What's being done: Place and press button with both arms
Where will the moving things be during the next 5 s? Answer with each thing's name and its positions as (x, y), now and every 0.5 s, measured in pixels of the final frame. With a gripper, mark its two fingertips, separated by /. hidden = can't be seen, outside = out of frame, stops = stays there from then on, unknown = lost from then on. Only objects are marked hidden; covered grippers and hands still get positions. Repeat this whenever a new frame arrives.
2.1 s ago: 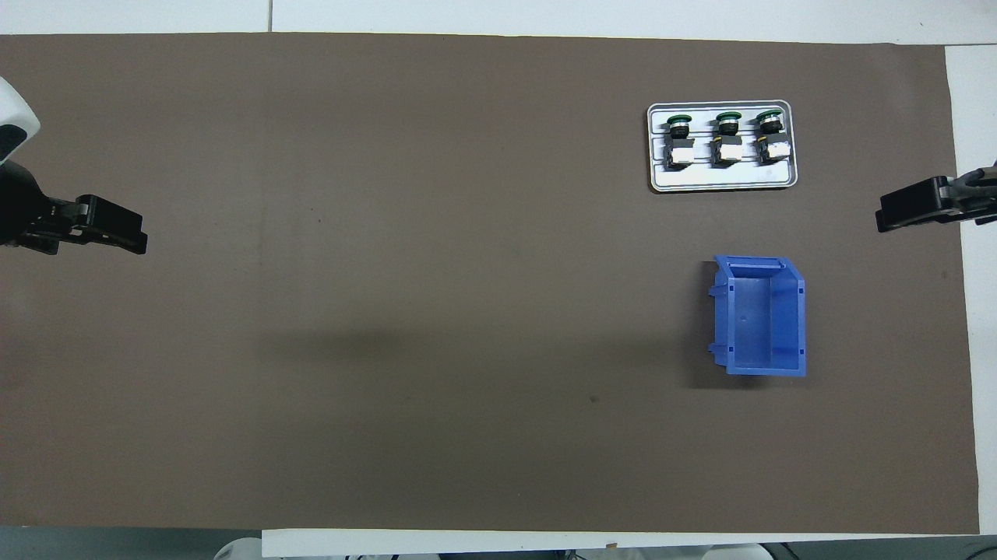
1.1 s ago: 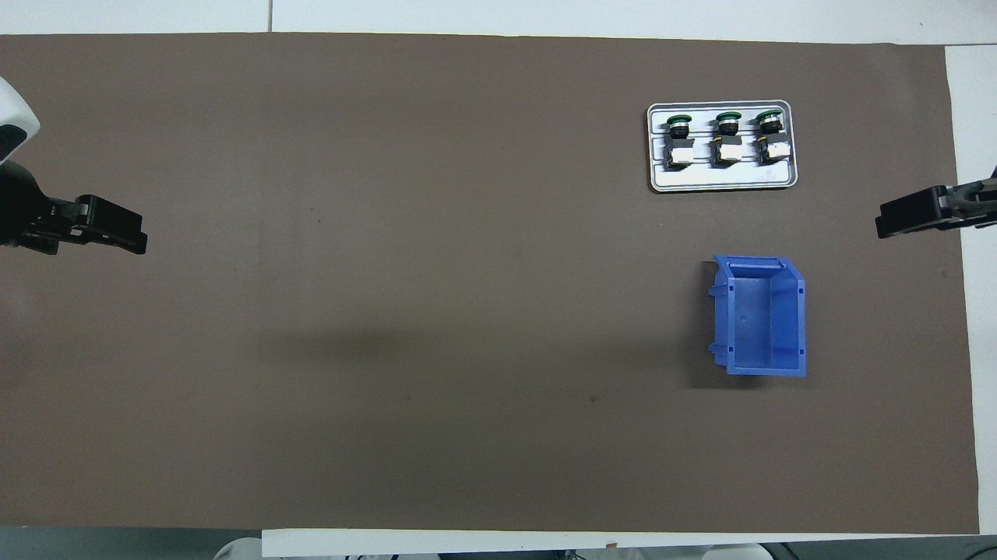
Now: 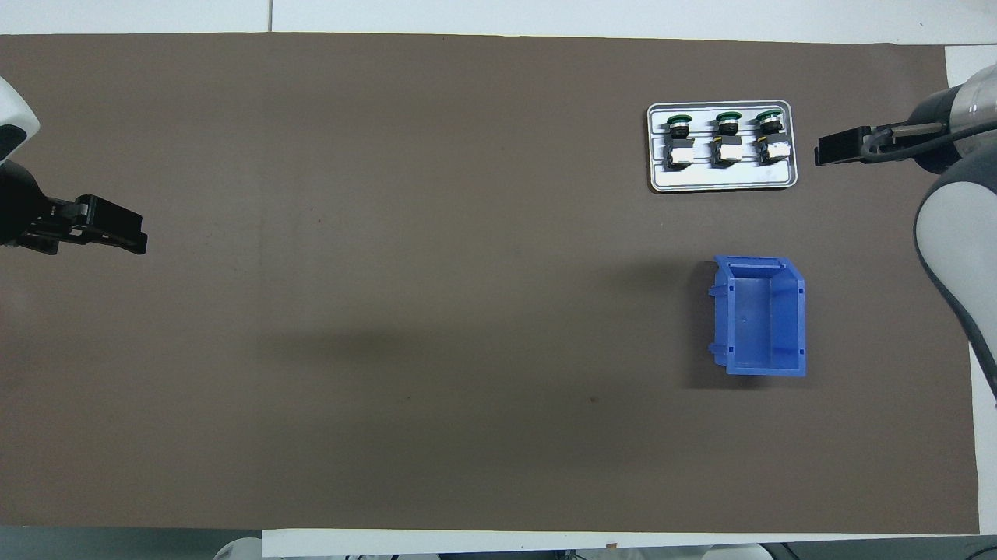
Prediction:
green push button: (679, 142) (679, 142) (679, 142) (679, 142) (679, 142) (679, 142) (679, 142) (679, 142) (679, 140) (679, 137) (695, 112)
robot's right gripper: (897, 151)/(822, 157) (866, 127)/(797, 130) (800, 122)/(737, 124) (771, 113)/(712, 120) (734, 105)/(679, 115) (713, 121)/(661, 132) (701, 135)/(651, 146) (707, 139)/(659, 150) (694, 143)/(666, 150) (691, 139)/(667, 146) (709, 123)/(682, 120)

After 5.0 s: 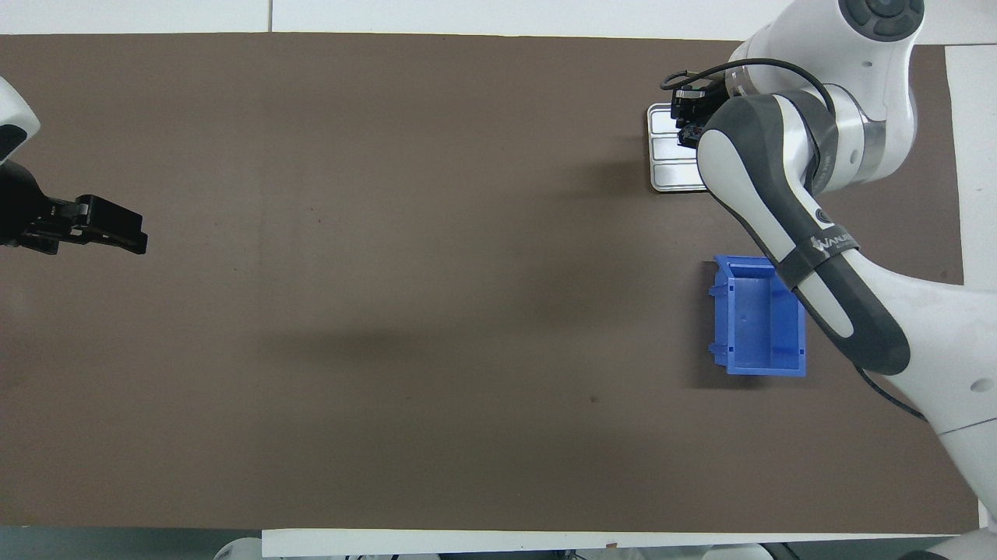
robot's right gripper: (709, 124)/(682, 120) (680, 154)/(654, 139) (620, 177)/(603, 153) (563, 188)/(553, 159) (510, 216)/(502, 187) (495, 249)/(485, 223) (484, 272)/(479, 247) (490, 297)/(486, 273) (495, 309)/(490, 285) (499, 323)/(490, 272) (526, 293)/(505, 241)

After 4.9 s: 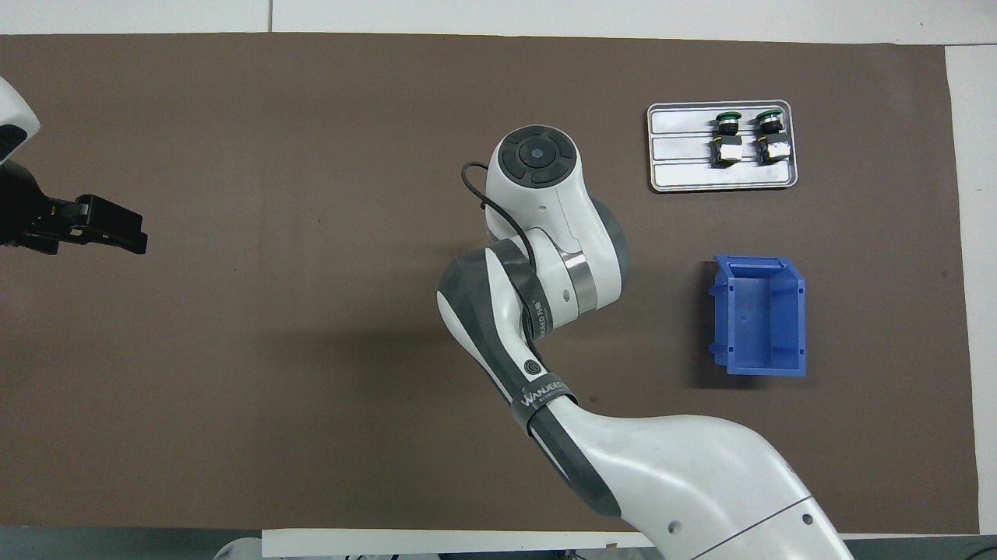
robot's left gripper: (136, 243)/(52, 244) (136, 243)/(52, 244) (136, 242)/(51, 245) (142, 220)/(62, 258) (180, 189)/(133, 260) (296, 169)/(292, 244) (408, 187)/(417, 252) (469, 218)/(479, 274) (489, 243)/(499, 297) (502, 267)/(511, 320) (503, 271)/(511, 313)
robot's right gripper: (521, 298)/(503, 246) (597, 258)/(561, 210) (684, 234)/(628, 194) (813, 217)/(741, 185) (972, 219)/(883, 202) outside/(918, 190) outside/(912, 193) (990, 201)/(903, 187) (944, 201)/(860, 192) stops

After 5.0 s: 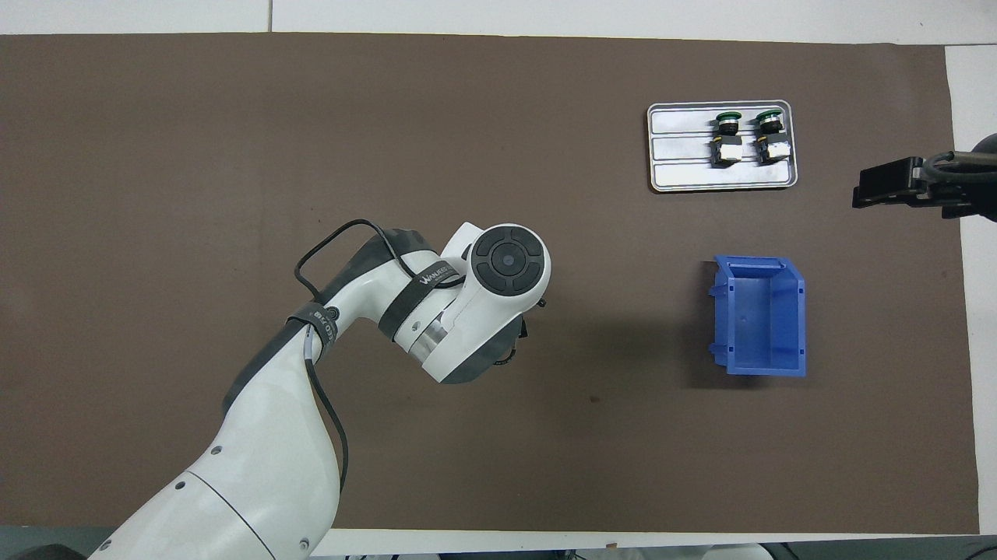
green push button: hidden hidden hidden (479, 228) (498, 204) (499, 204) (502, 217) (514, 231) (512, 237) (509, 239) (503, 237)
robot's left gripper: (503, 271)/(511, 312) (508, 280)/(514, 311) (504, 274)/(507, 293) (481, 212)/(484, 234) (501, 191)/(504, 213) (502, 192)/(504, 215) (506, 204)/(507, 226) (523, 216)/(524, 237) (514, 222)/(514, 243) (512, 225)/(512, 245) (497, 209)/(498, 250)

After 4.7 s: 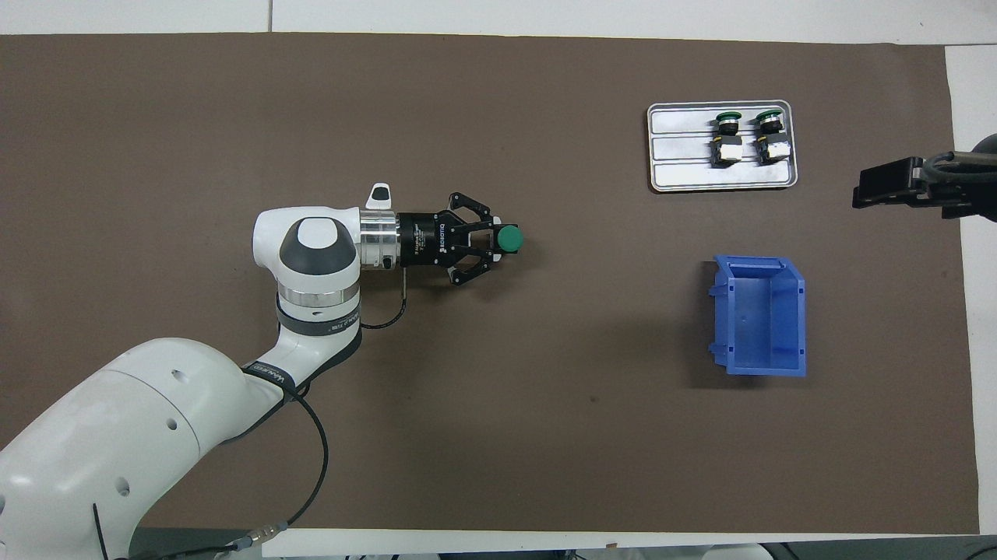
robot's left gripper: (511, 224)/(511, 244) (487, 199)/(490, 253) (461, 193)/(461, 248) (405, 171)/(390, 228) (389, 168)/(357, 221) (376, 173)/(322, 213) (438, 152)/(391, 176) (463, 191)/(462, 191) (485, 199)/(485, 199) (498, 221)/(498, 221) (497, 223)/(497, 223)

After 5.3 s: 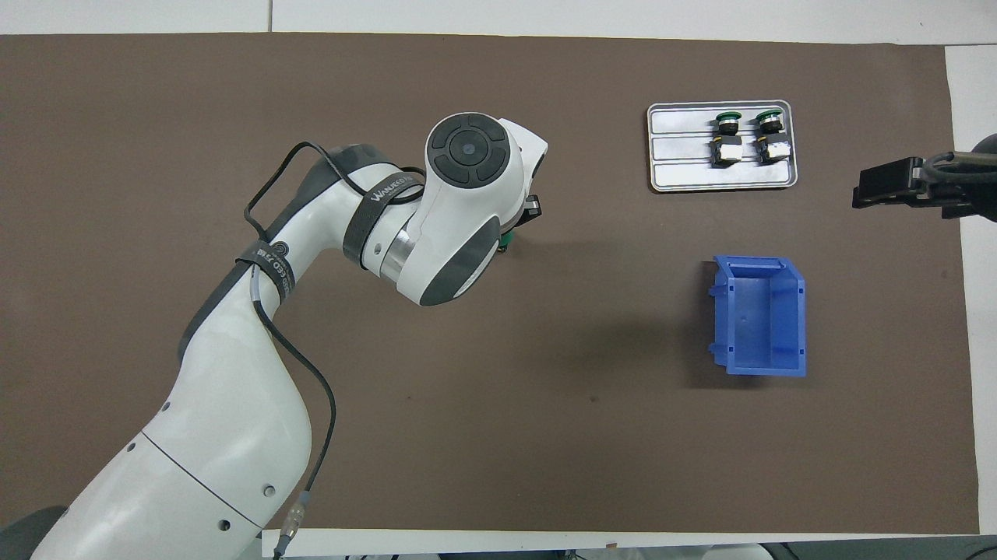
robot's left gripper: (497, 226)/(496, 226) (495, 229)/(490, 230) (476, 174)/(436, 190) (290, 128)/(218, 160) (117, 175)/(35, 199) (97, 210)/(14, 229) (92, 224)/(8, 233) (108, 225)/(25, 231) stops
robot's right gripper: (946, 207)/(861, 198) (946, 207)/(861, 198) (946, 207)/(861, 198) (949, 207)/(864, 197) (935, 221)/(850, 217) (843, 211)/(764, 217) (700, 210)/(633, 211) (614, 213)/(552, 221) (565, 209)/(507, 216) (533, 212)/(479, 217) (521, 215)/(468, 220)

